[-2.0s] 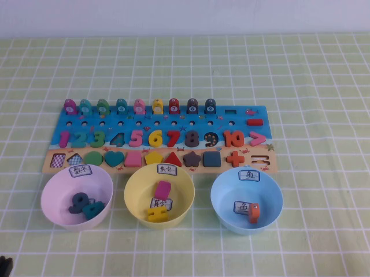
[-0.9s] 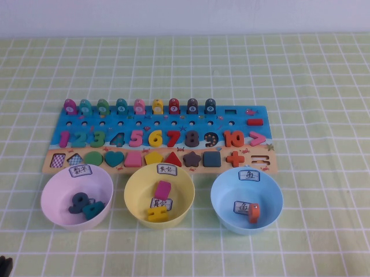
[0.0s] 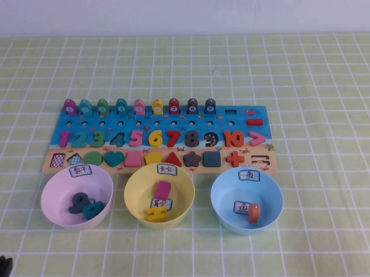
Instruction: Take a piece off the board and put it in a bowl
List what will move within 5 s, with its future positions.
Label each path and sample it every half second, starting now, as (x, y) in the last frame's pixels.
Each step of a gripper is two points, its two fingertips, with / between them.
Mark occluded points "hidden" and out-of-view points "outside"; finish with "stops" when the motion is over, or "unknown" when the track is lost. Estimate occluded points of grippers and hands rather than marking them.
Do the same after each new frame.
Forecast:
robot's right gripper: outside outside (369, 133)/(369, 133) (369, 119)/(369, 119) (280, 106)/(281, 105) (248, 131)/(264, 122) (250, 144)/(266, 135) (242, 126)/(257, 117) (190, 130)/(205, 119) (183, 147)/(197, 136) (183, 135)/(199, 127)

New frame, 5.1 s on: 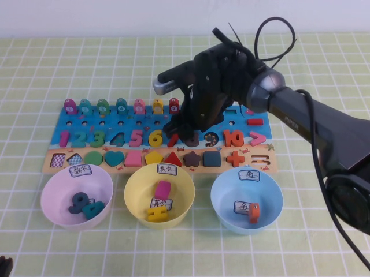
brown number 8 piece: (192, 138) (192, 138) (192, 138) (200, 140) (209, 142) (217, 144) stops
robot's right gripper: (184, 138)/(200, 129) (185, 140)/(201, 133) (187, 140)/(199, 135) (192, 130)/(197, 127) (190, 122)/(198, 118) (202, 120)/(218, 112) (213, 140)/(225, 128) (223, 140)/(228, 125) (213, 146)/(217, 132) (216, 144)/(221, 131) (212, 145)/(216, 132)

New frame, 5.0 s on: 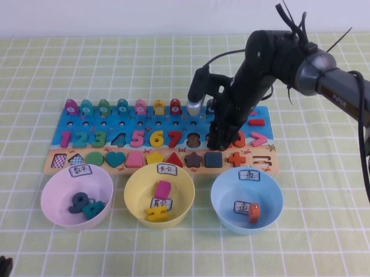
brown number 8 piece: (217, 144) (217, 144) (217, 144) (217, 144) (217, 144) (206, 133) (188, 120) (160, 141) (157, 153) hidden hidden
robot's right gripper: (212, 145)/(216, 132) (212, 146)/(216, 135) (212, 146)/(215, 136) (212, 148)/(216, 135) (212, 145)/(215, 137) (206, 134)/(209, 125) (182, 122)/(185, 113) (150, 154)/(154, 145) (152, 157)/(155, 148) (114, 164)/(115, 155) (74, 189)/(76, 178)

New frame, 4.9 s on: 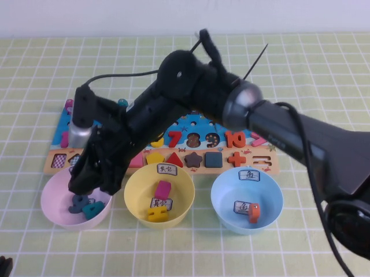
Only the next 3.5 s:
robot's right gripper: (76, 188)/(77, 177) (71, 189)/(76, 168) (104, 89)/(104, 89) (204, 52)/(204, 52) (283, 60)/(283, 60) (331, 101)/(331, 101) outside outside

